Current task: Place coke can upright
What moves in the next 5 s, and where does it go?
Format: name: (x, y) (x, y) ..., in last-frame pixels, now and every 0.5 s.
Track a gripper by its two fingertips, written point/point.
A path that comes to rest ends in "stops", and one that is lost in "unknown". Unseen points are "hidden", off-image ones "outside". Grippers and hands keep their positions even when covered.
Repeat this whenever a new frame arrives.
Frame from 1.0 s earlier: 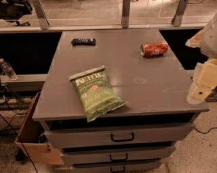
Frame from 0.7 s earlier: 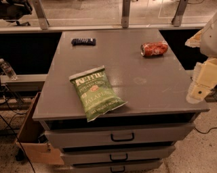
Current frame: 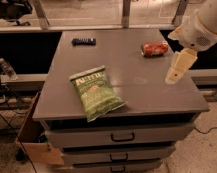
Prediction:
red coke can: (154, 49) (154, 49) (154, 49) (154, 49) (154, 49) (154, 49) (154, 49) (155, 50) (155, 48) (156, 44) (155, 46)
robot gripper: (169, 81)/(169, 36) (157, 68)/(161, 30) (149, 58)/(154, 26) (144, 58)/(149, 28) (144, 59)/(149, 31) (146, 61)/(151, 34) (148, 62)/(152, 38) (148, 59)/(150, 44) (147, 54)/(149, 41) (148, 49)/(150, 37) (147, 49)/(149, 38)

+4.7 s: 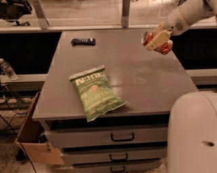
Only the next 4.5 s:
red coke can: (157, 43) (154, 47) (151, 51) (150, 56) (153, 61) (155, 63) (157, 64) stops
robot gripper: (148, 48)/(150, 36) (147, 50)/(148, 39) (145, 52)/(146, 41) (145, 55)/(146, 45) (149, 60)/(150, 50) (153, 62)/(153, 53) (157, 67)/(157, 55) (164, 72)/(162, 54) (175, 77)/(169, 52) (189, 74)/(184, 45)

